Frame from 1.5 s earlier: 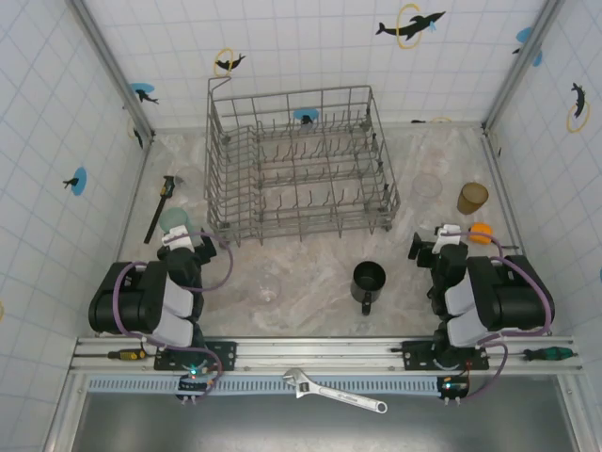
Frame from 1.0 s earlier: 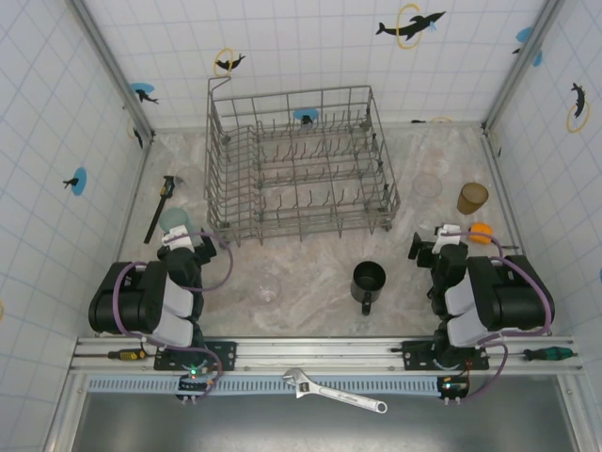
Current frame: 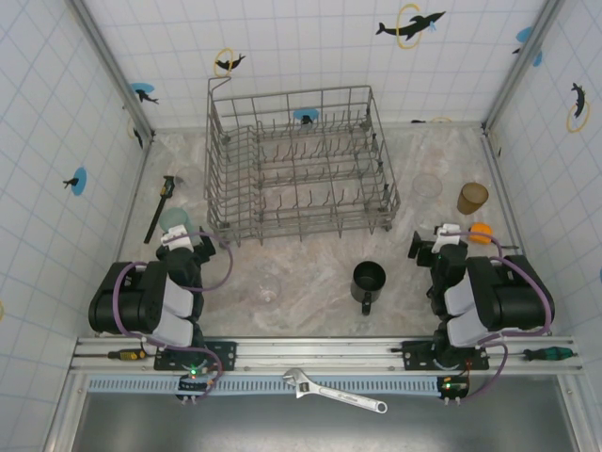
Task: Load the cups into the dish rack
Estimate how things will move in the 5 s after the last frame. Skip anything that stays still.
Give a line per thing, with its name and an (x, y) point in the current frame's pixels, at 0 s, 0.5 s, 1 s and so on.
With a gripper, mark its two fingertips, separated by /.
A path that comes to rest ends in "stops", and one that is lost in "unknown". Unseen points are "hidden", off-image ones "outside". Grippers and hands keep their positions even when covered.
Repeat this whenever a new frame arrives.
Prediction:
robot's left gripper: (169, 239)/(200, 229) (165, 233)/(196, 222) (155, 239)/(186, 224) (142, 227)/(169, 203) (152, 223)/(183, 202) (177, 210)/(210, 194) (267, 195)/(306, 196) (325, 223)/(362, 235) (350, 255)/(379, 268) (349, 270)/(370, 281) (357, 273)/(359, 274)
robot's right gripper: (416, 232)/(449, 235) (417, 223)/(451, 227) (422, 227)/(457, 235) (430, 228)/(463, 241) (424, 219)/(458, 230) (414, 217)/(448, 226) (411, 218)/(445, 227) (416, 221)/(448, 232) stops

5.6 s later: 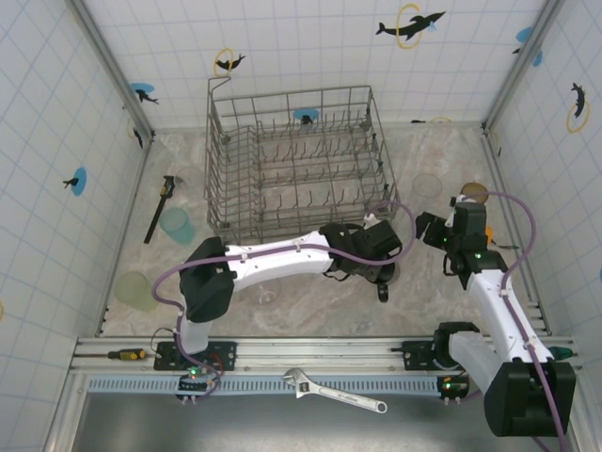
black mug: (383, 271) (391, 255) (385, 225) (379, 195) (362, 165) (305, 139) (298, 134) stops
robot's left gripper: (366, 260)/(367, 261) (373, 243)/(374, 244) (379, 218)/(380, 219) (379, 190)/(380, 190) (335, 160)/(337, 161) (287, 143)/(288, 143) (285, 135)/(286, 134) (290, 133)/(291, 133) stops
robot's right gripper: (418, 219)/(449, 230) (423, 214)/(454, 227) (435, 198)/(465, 214) (435, 184)/(464, 199) (431, 165)/(452, 183) (373, 153)/(388, 166) (345, 136)/(354, 152) (327, 128)/(331, 145) (318, 119)/(319, 137) (313, 119)/(311, 136) (312, 117)/(309, 135)

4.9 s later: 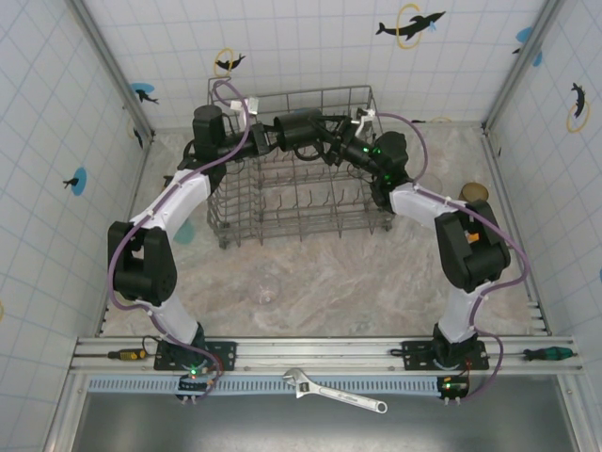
black mug: (299, 131) (299, 132) (298, 122) (293, 115) (286, 119) (294, 131) (289, 136) (288, 144) (287, 147) stops
robot's left gripper: (291, 134)/(292, 133) (279, 133)/(287, 131) (249, 130)/(273, 126) (218, 136)/(248, 132) (209, 144)/(241, 140) stops
robot's right gripper: (312, 117)/(309, 135) (311, 120)/(311, 136) (310, 110)/(315, 125) (297, 102)/(311, 114) (282, 110)/(306, 112) (287, 121)/(313, 120) (279, 130)/(305, 127) (278, 138)/(302, 135) (275, 140)/(300, 135) (274, 140)/(299, 136) (266, 141)/(296, 137)

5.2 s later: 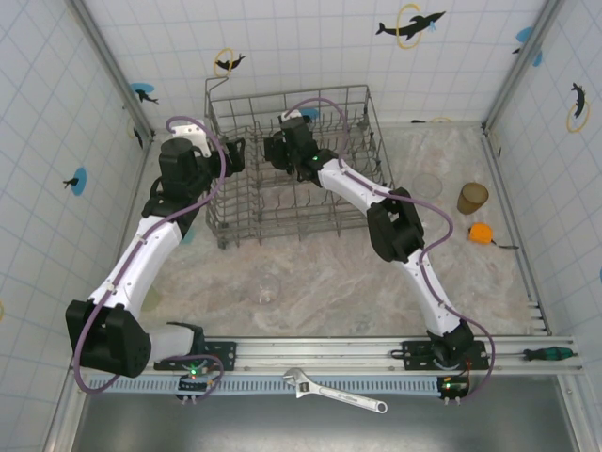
clear plastic cup: (426, 223) (426, 223) (426, 223) (426, 223) (426, 223) (426, 223) (426, 223) (426, 223) (423, 223) (425, 222) (433, 211)
robot's left gripper: (211, 145)/(242, 141) (211, 145)/(243, 141) (214, 146)/(244, 141) (218, 146)/(249, 142) (231, 149)/(261, 147) (238, 150)/(268, 149) stops
robot's right gripper: (265, 142)/(295, 137) (263, 127)/(295, 123) (282, 101)/(317, 98) (329, 110)/(365, 109) (394, 128)/(430, 135) (418, 172)/(448, 180) (419, 204)/(434, 208) (413, 212)/(424, 215) (417, 215)/(420, 216) (420, 214)/(421, 214) (433, 205)/(434, 206)

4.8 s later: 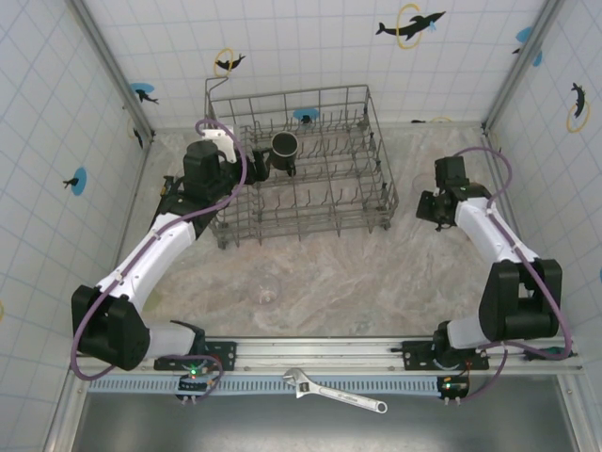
clear plastic cup: (430, 218) (436, 201) (435, 167) (400, 154) (365, 141) (342, 135) (328, 133) (314, 131) (313, 133) (319, 137) (322, 119)
robot's left gripper: (242, 152)/(272, 151) (245, 152)/(274, 150) (250, 147)/(279, 141) (263, 148)/(286, 134) (281, 146)/(296, 126) (288, 144)/(297, 121) (296, 142)/(298, 117) (302, 144)/(302, 119) (305, 138)/(305, 122) (306, 135)/(307, 121) (307, 112)/(315, 102)
robot's right gripper: (429, 212)/(430, 212) (437, 191)/(438, 192) (434, 153)/(435, 154) (396, 134)/(397, 135) (366, 134)/(366, 134) (350, 125)/(350, 125) (335, 130)/(335, 131) (328, 128)/(328, 129) (325, 131)/(325, 131) (325, 130)/(325, 131) (340, 126)/(350, 129)

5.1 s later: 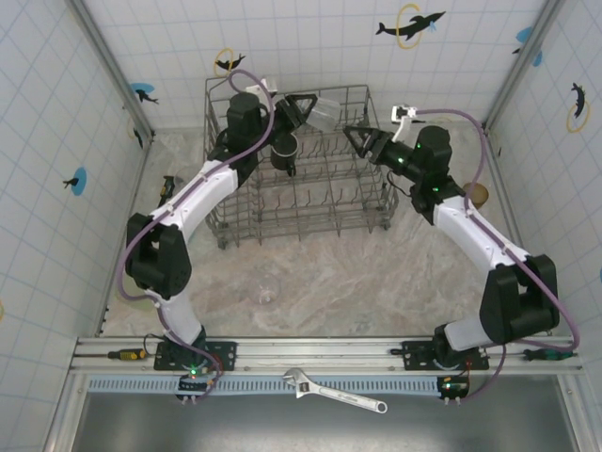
clear plastic cup: (323, 114) (326, 117) (324, 134) (324, 143) stops
robot's left gripper: (306, 108)/(316, 99) (313, 111)/(330, 107) (310, 127)/(328, 127) (309, 131)/(327, 133) (312, 134)/(330, 137) (304, 130)/(334, 137) (314, 120)/(345, 128) (294, 121)/(329, 128) (277, 149)/(312, 154) (282, 165)/(314, 170) (277, 166)/(310, 170)
robot's right gripper: (346, 128)/(359, 131) (375, 161)/(403, 165) (394, 177)/(424, 183) (393, 190)/(422, 196) (394, 190)/(423, 196) (394, 190)/(423, 196) (392, 192)/(421, 198) (395, 184)/(424, 192) (408, 173)/(441, 182) (437, 171)/(472, 183) (456, 179)/(476, 188)

